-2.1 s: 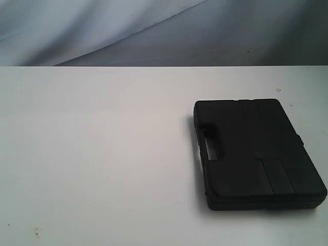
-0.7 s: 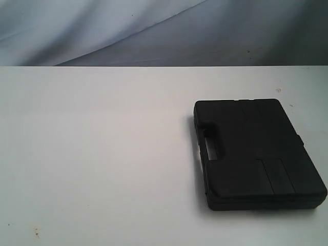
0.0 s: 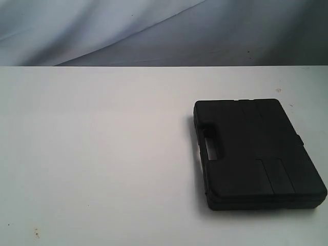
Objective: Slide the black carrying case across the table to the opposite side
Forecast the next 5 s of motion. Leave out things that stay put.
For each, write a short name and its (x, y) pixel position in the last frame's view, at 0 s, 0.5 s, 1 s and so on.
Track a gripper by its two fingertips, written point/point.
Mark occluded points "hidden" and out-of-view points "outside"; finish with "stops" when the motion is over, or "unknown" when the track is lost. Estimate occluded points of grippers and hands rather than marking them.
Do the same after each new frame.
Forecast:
black carrying case: (257, 155) (257, 155) (257, 155) (257, 155) (257, 155) (257, 155) (257, 155) (244, 155) (227, 154) (213, 153) (204, 151)
robot's right gripper: outside (294, 68)/(294, 68) (215, 90)/(215, 90) (196, 108)/(196, 108) (206, 128)/(206, 128) (196, 140)/(211, 141) (194, 148)/(211, 150) (197, 153)/(204, 154) (178, 150)/(185, 151) (156, 144)/(162, 146) (140, 143)/(147, 144)

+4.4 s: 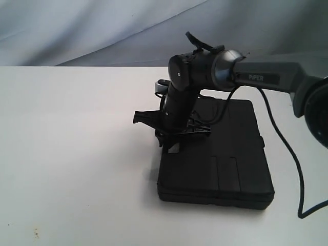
black carrying case: (214, 153) (206, 151) (198, 149) (190, 147) stops
robot's right gripper: (160, 145)/(167, 146) (142, 142)/(149, 144) (138, 143)/(145, 144) (129, 141)/(145, 145) (133, 133)/(151, 136) (141, 108)/(148, 109) (157, 119)/(157, 119) (193, 124)/(193, 124) (226, 144)/(226, 144) (275, 149)/(275, 149) (316, 164)/(316, 164)

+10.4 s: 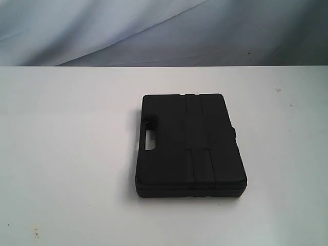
robot's left gripper: outside outside outside (58, 97)/(58, 97) (116, 107)/(116, 107) (138, 123)/(138, 123) (141, 126)/(141, 126) (145, 132)/(147, 132) (142, 127)/(156, 127) (142, 138)/(156, 138) (145, 140)/(152, 140)

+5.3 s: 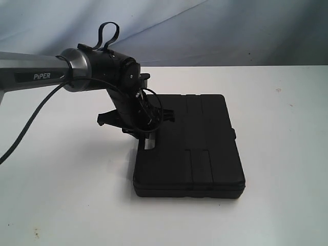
black carrying case: (189, 147) (184, 149) (172, 150) (150, 147) (123, 142) (99, 139) (91, 139) (83, 139) stops
robot's left gripper: (145, 140)/(152, 139) (143, 140)/(151, 140) (133, 138)/(140, 138) (114, 139)/(121, 139) (97, 136)/(104, 136) (61, 135)/(68, 134) (48, 134)/(55, 134) (48, 134)/(55, 134) (40, 139)/(59, 139) (35, 120)/(54, 118) (37, 113)/(37, 113)

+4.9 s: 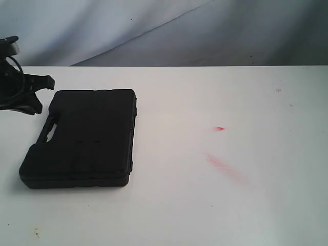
robot's left gripper: (39, 111)/(42, 111) (21, 129)/(21, 129) outside outside outside outside outside outside outside outside outside

